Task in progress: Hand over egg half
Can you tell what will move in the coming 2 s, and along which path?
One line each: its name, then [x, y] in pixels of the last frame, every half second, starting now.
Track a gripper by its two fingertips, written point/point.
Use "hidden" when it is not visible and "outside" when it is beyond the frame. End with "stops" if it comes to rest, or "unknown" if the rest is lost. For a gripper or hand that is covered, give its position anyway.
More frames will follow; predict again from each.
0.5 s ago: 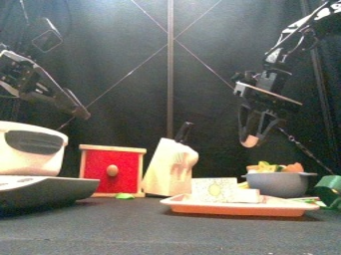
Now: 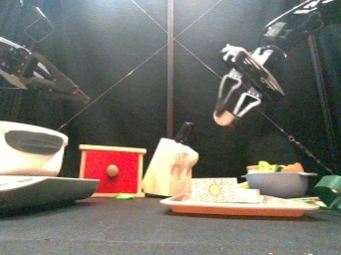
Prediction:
tan egg half: [224, 118] [179, 99] [134, 81] [115, 76] [115, 79]
left gripper: [87, 102]/[88, 100] [91, 94]/[99, 83] [95, 85]/[110, 66] [103, 84]/[115, 64] [112, 87]/[117, 70]
right gripper: [217, 116]/[232, 125] [172, 94]/[185, 108] [126, 72]/[138, 91] [107, 66]/[119, 87] [107, 70]/[119, 91]

